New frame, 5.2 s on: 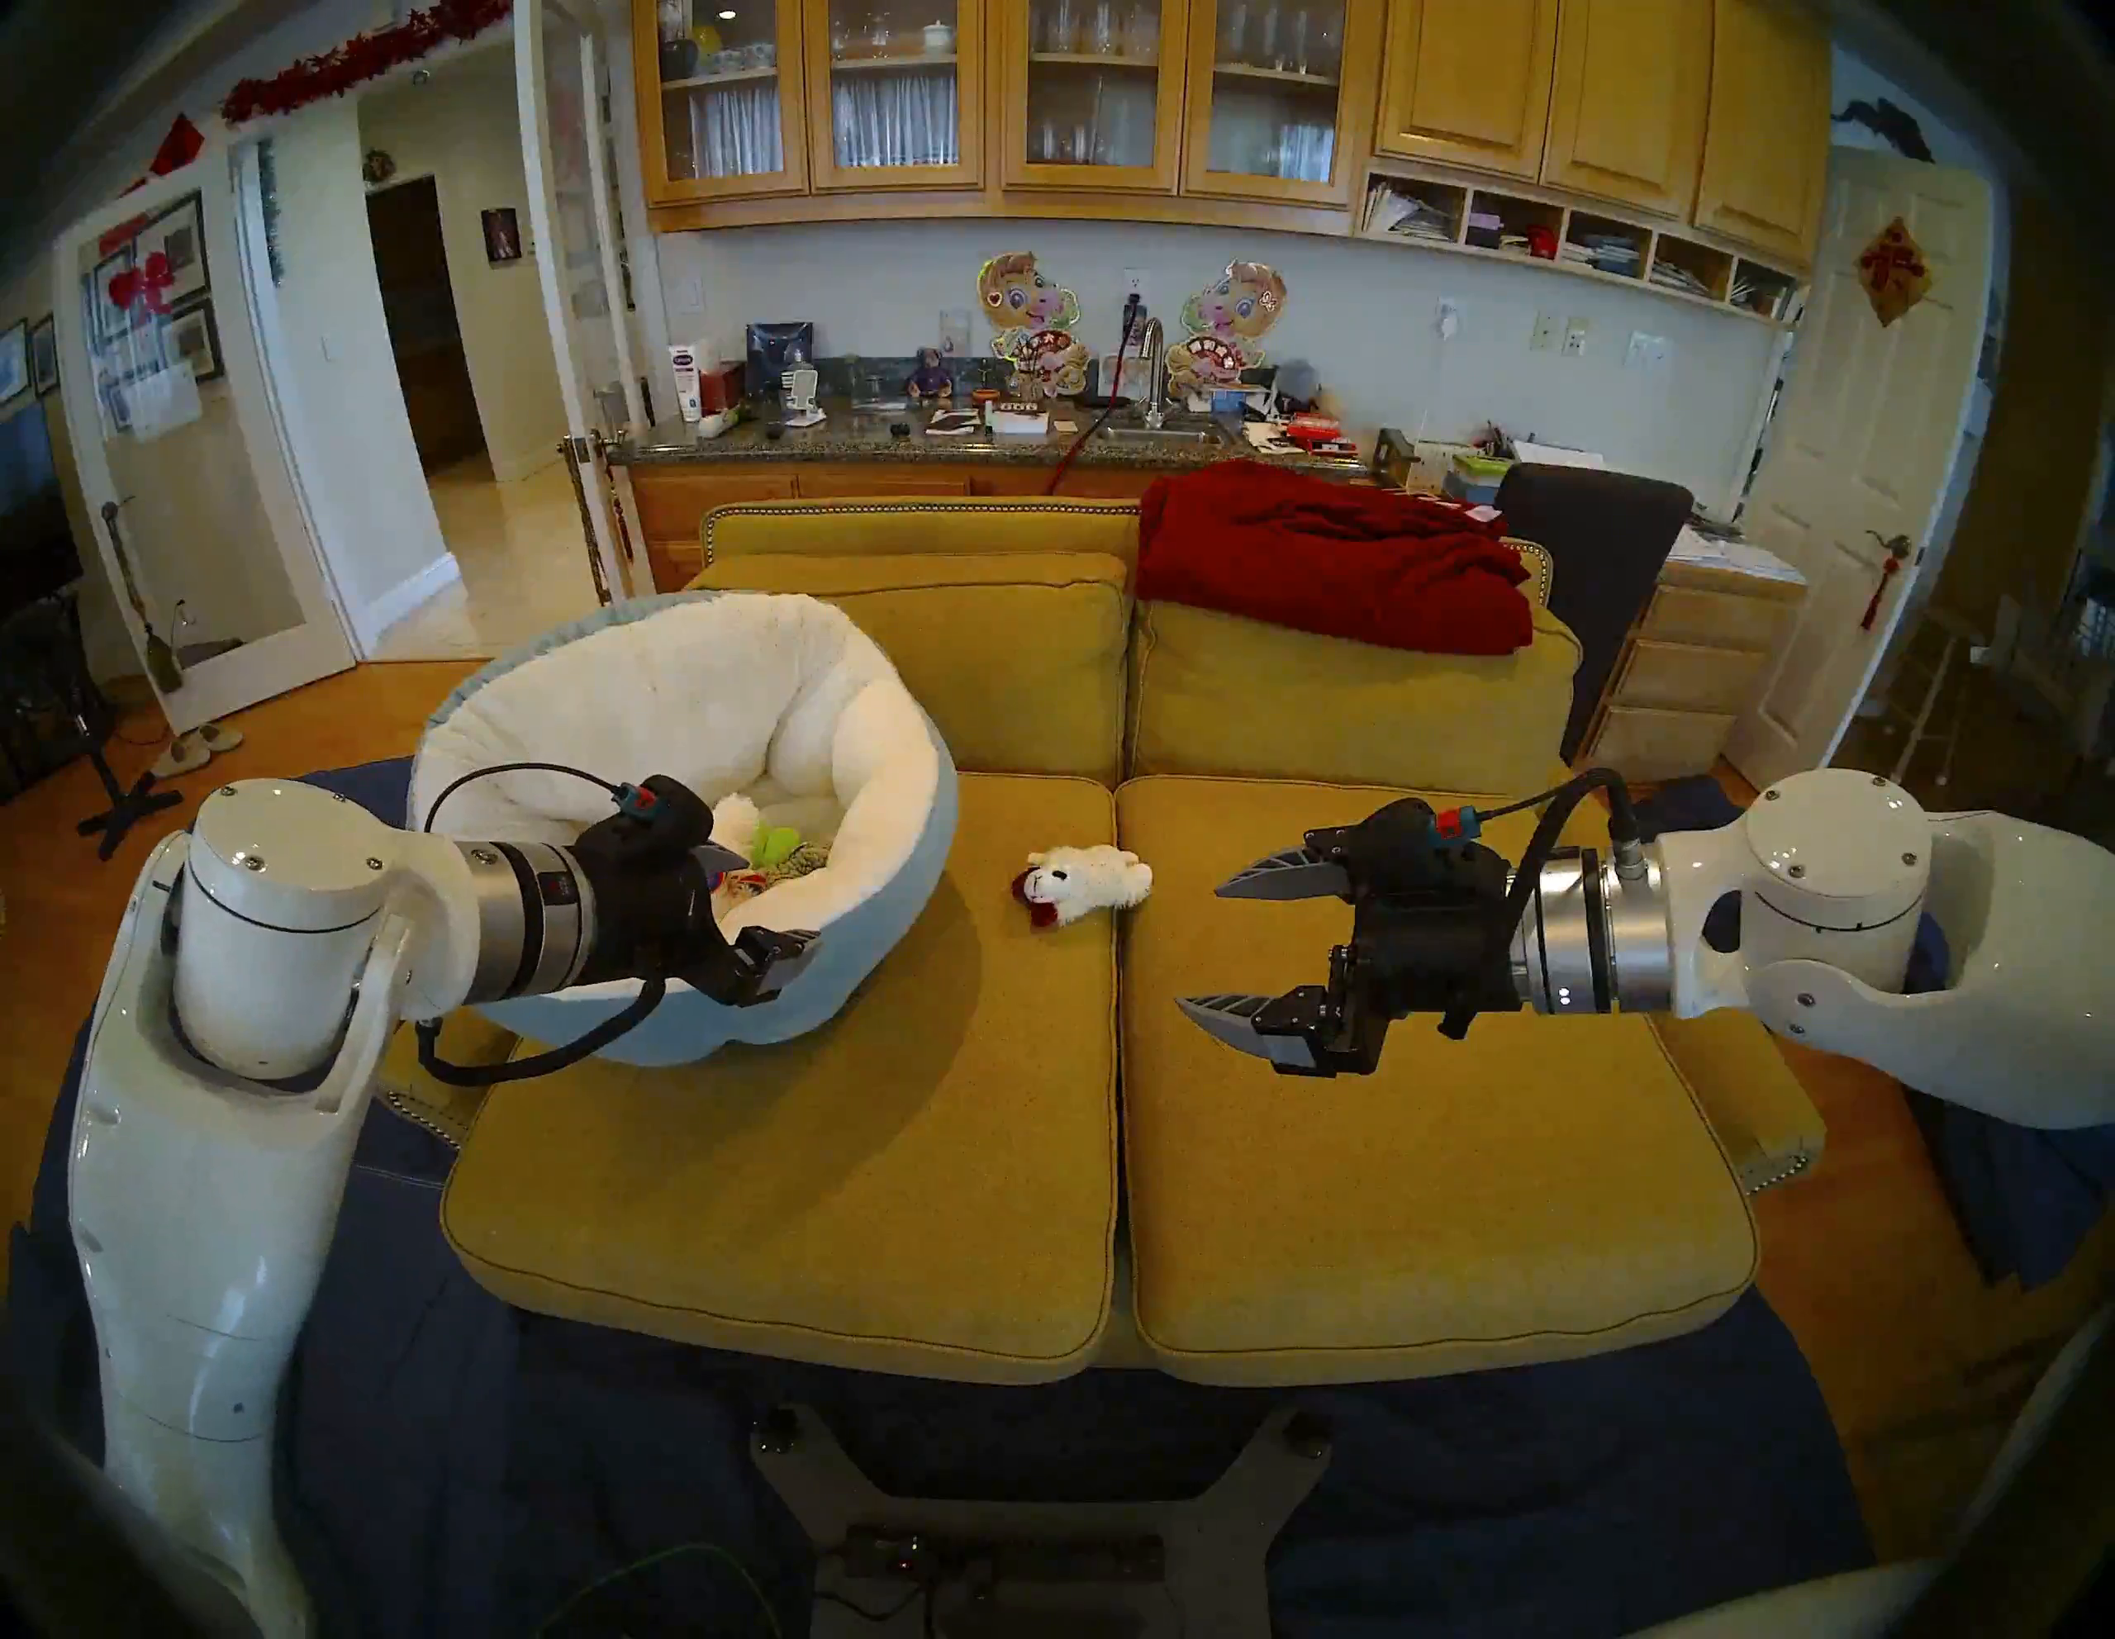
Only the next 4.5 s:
robot's left gripper: (705, 861)/(780, 933) (731, 907)/(792, 985) (747, 884)/(809, 961) (752, 892)/(813, 969) stops
robot's right gripper: (1281, 893)/(1250, 997) (1281, 892)/(1250, 996) (1281, 891)/(1250, 996) (1281, 891)/(1250, 995) (1283, 886)/(1255, 990) (1283, 801)/(1256, 894) (1233, 795)/(1203, 882) (1183, 798)/(1149, 877) (1135, 804)/(1096, 876) (1119, 811)/(1075, 875)

